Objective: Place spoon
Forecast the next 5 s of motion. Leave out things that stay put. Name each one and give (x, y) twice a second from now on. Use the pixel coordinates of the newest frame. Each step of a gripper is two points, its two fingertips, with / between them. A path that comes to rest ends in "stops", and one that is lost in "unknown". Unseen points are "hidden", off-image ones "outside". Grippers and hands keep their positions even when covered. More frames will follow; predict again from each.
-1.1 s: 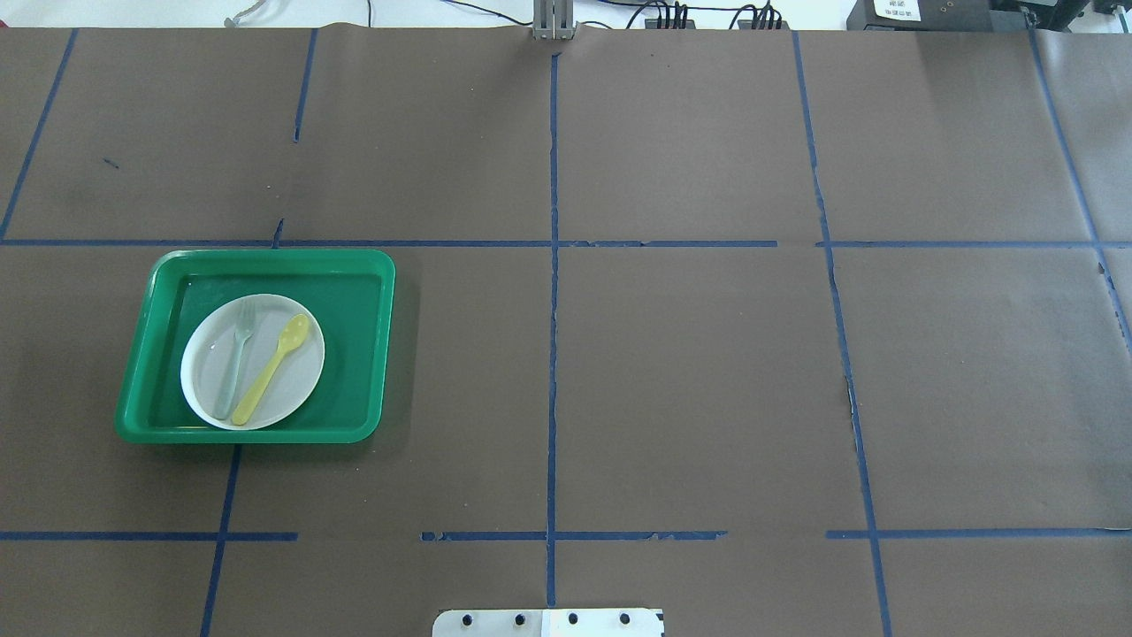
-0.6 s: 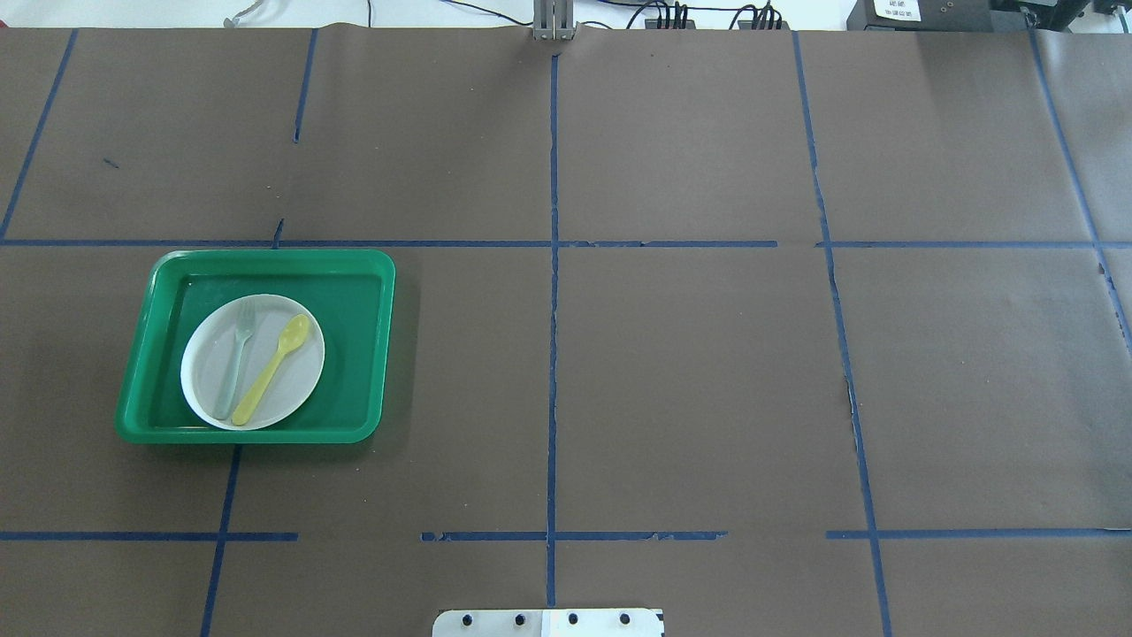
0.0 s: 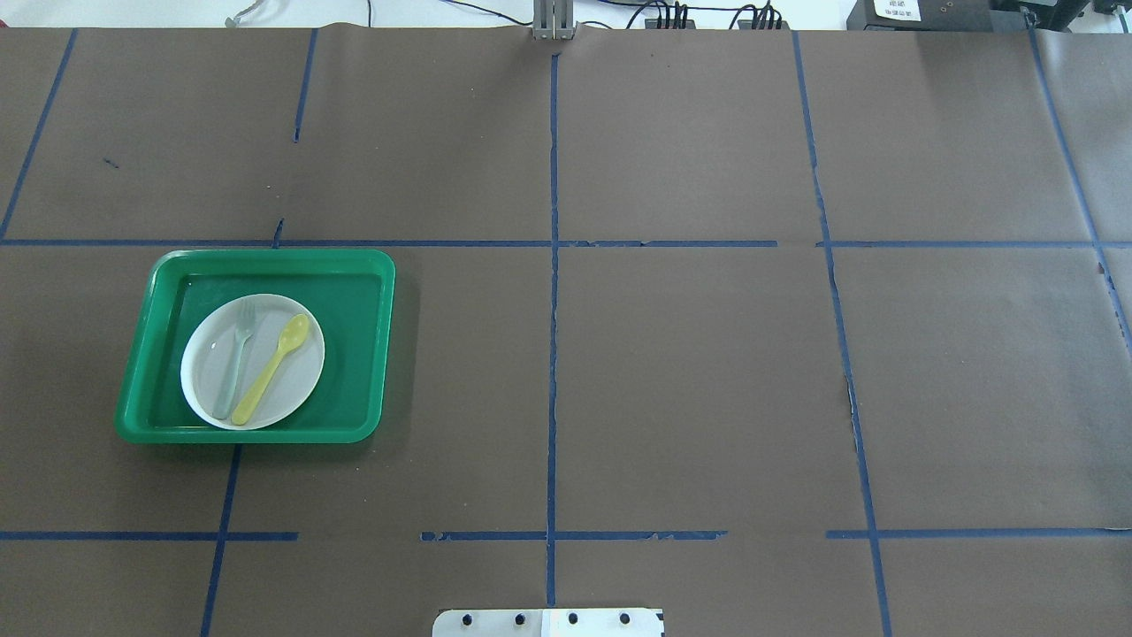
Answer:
yellow plastic spoon: (272, 368) (272, 368) (272, 368) (272, 368) (272, 368) (272, 368) (272, 368) (270, 368) (270, 357) (287, 329) (314, 331)
robot's left gripper: outside outside/(29, 195) (146, 263)/(199, 281) (223, 324)/(266, 344) (239, 336)/(281, 359) (245, 336)/(285, 359) (246, 342)/(281, 362) (256, 354)/(276, 366) (263, 356)/(272, 360) (284, 320)/(294, 322) (315, 306)/(326, 306)

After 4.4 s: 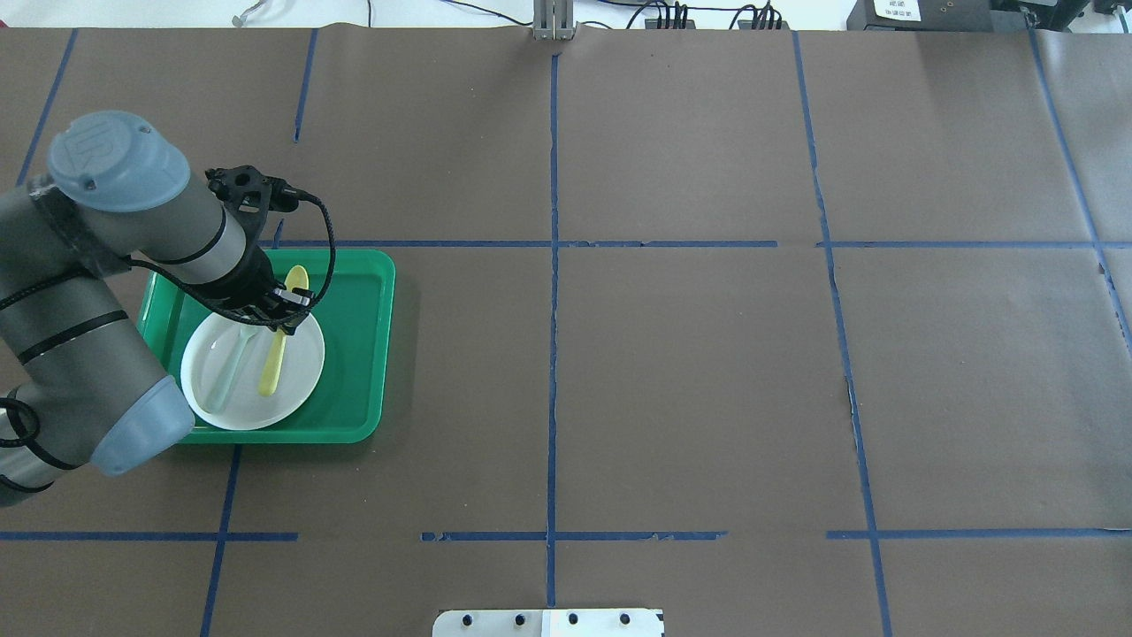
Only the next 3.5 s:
yellow plastic spoon: (283, 329) (310, 331) (337, 332) (351, 347) stops
robot's left gripper: (278, 325)/(288, 327) (313, 307)/(324, 306) (334, 325)/(344, 325) (342, 345)/(355, 344) (323, 319)/(358, 315) (191, 174)/(241, 167) outside outside

